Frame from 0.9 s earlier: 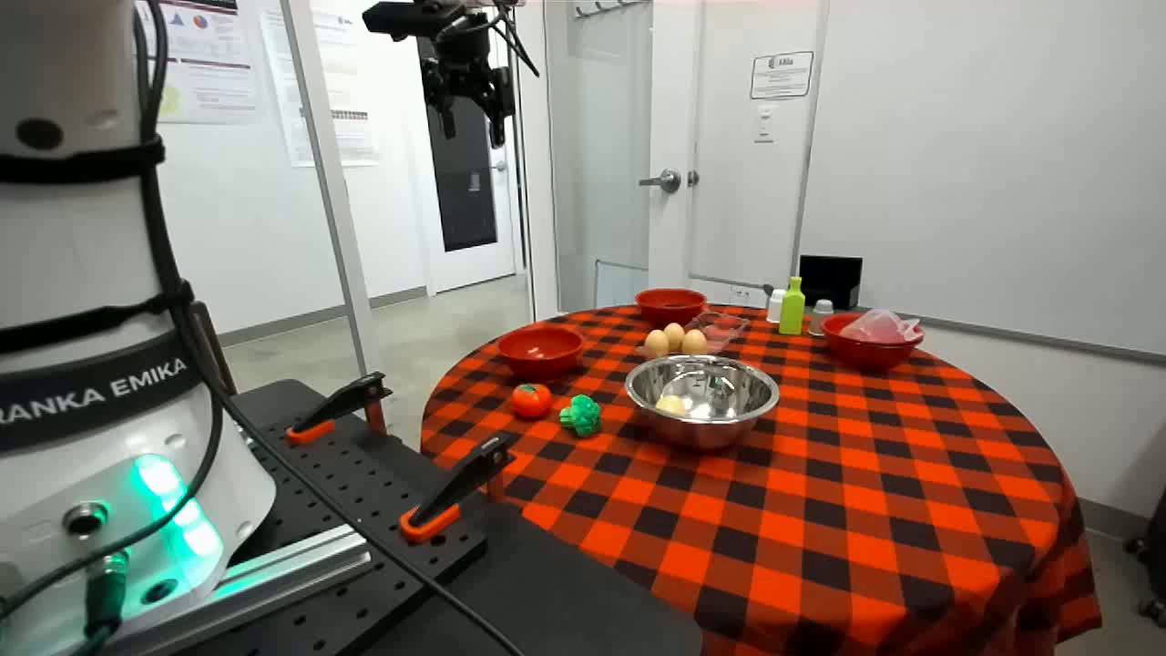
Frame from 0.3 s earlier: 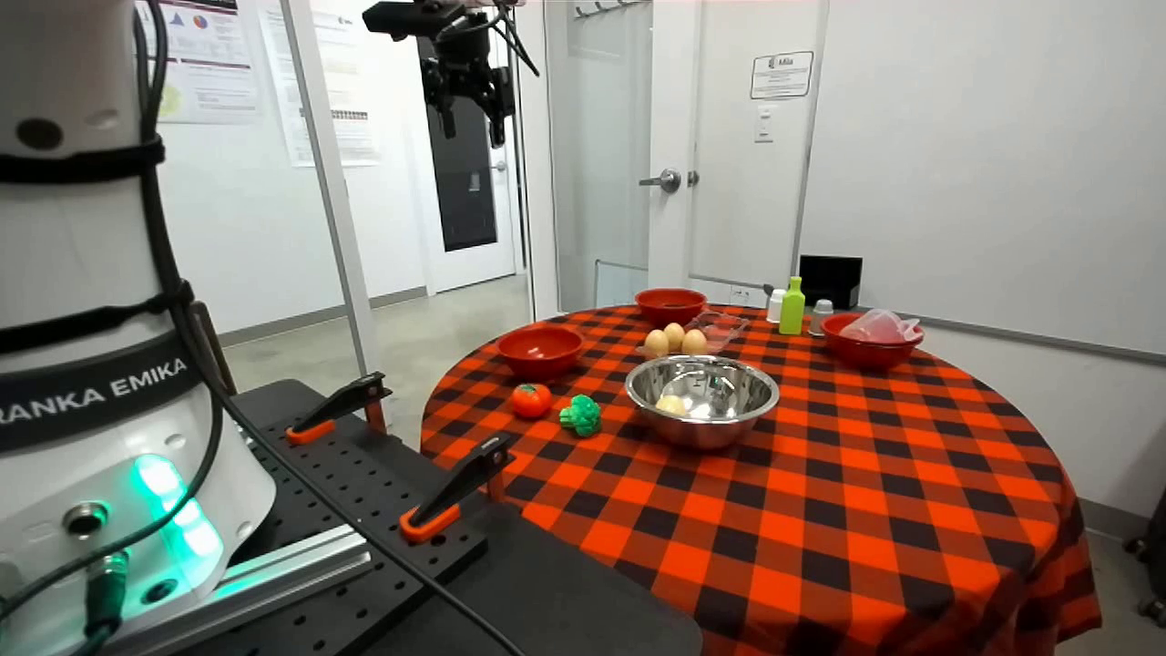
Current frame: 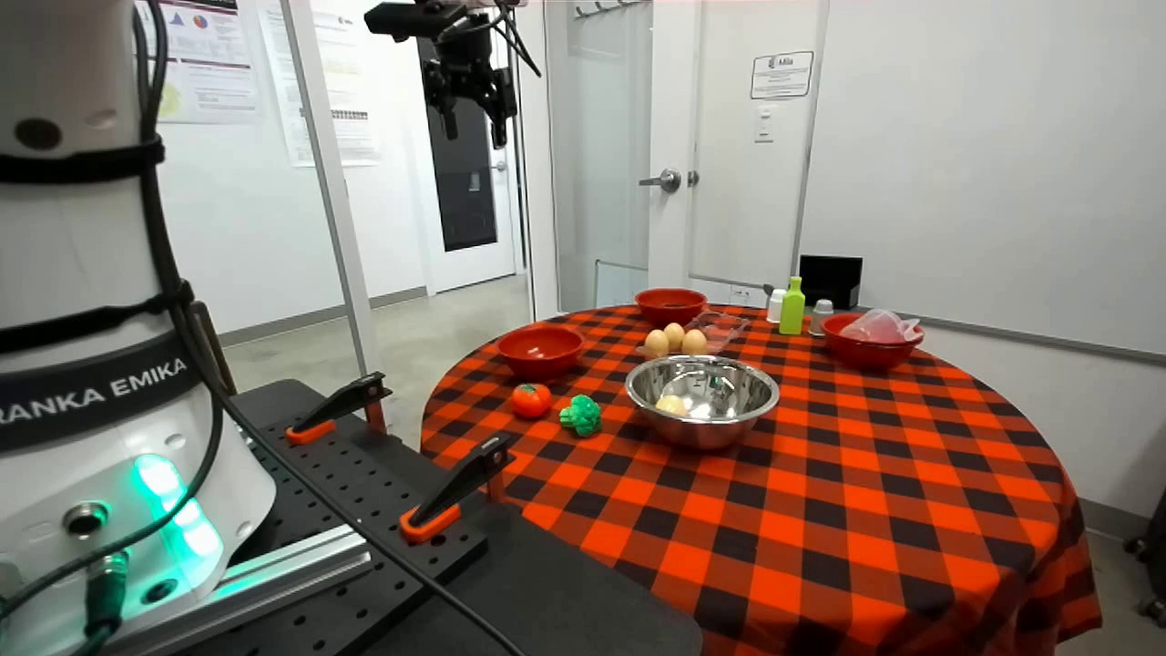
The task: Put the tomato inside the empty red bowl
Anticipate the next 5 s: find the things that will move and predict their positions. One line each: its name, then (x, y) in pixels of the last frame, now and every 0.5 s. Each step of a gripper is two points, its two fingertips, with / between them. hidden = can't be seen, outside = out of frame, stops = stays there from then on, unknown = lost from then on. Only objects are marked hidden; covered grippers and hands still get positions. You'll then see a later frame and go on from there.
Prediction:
red tomato: (530, 401) (530, 401) (530, 401) (530, 401) (530, 401) (530, 401) (530, 401) (530, 401) (533, 401) (527, 364) (517, 314)
gripper: (499, 148)/(455, 140) (517, 187)/(477, 179) (512, 246)/(475, 235) (515, 295)/(483, 279) (514, 345)/(485, 326) (529, 388)/(500, 369) (547, 398)/(517, 381) (553, 409)/(526, 394) (553, 411)/(533, 399) (555, 364)/(536, 353) (535, 309)/(516, 300)

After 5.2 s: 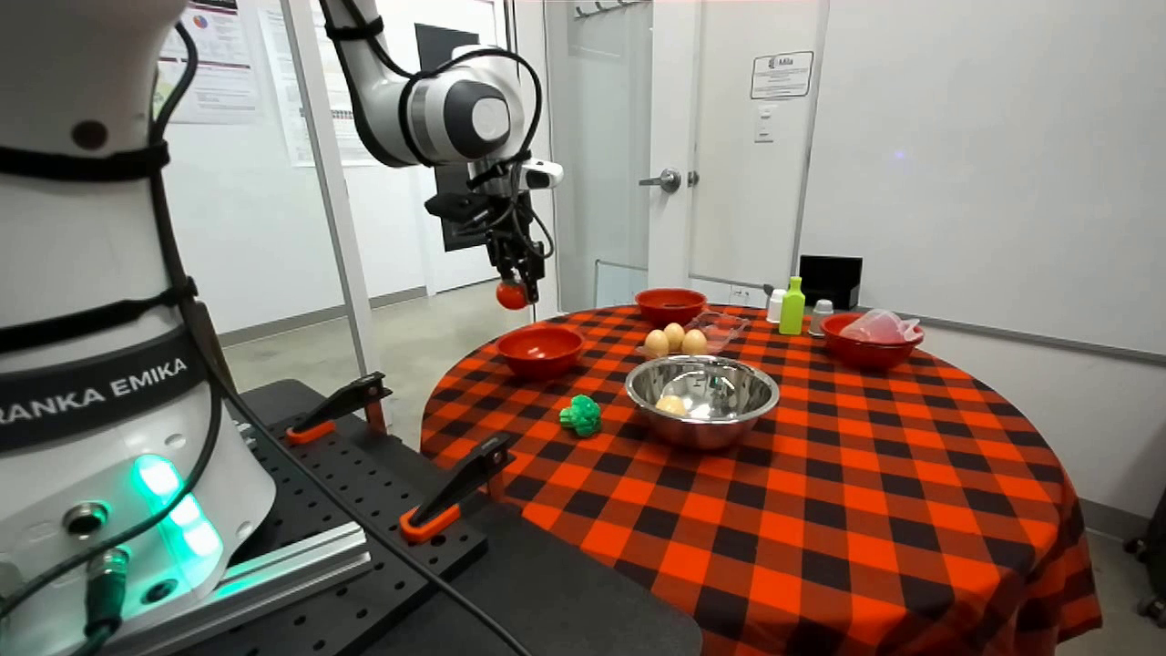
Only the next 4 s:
red tomato: (514, 293) (523, 304) (532, 315) (530, 327) (529, 338) (528, 348) (528, 352) stops
gripper: (531, 301)/(511, 292) (543, 299)/(523, 290) (549, 324)/(528, 315) (548, 346)/(528, 337) (546, 352)/(527, 342) (545, 353)/(522, 341) (543, 355)/(518, 341) (548, 303)/(526, 288) (535, 244)/(511, 228)

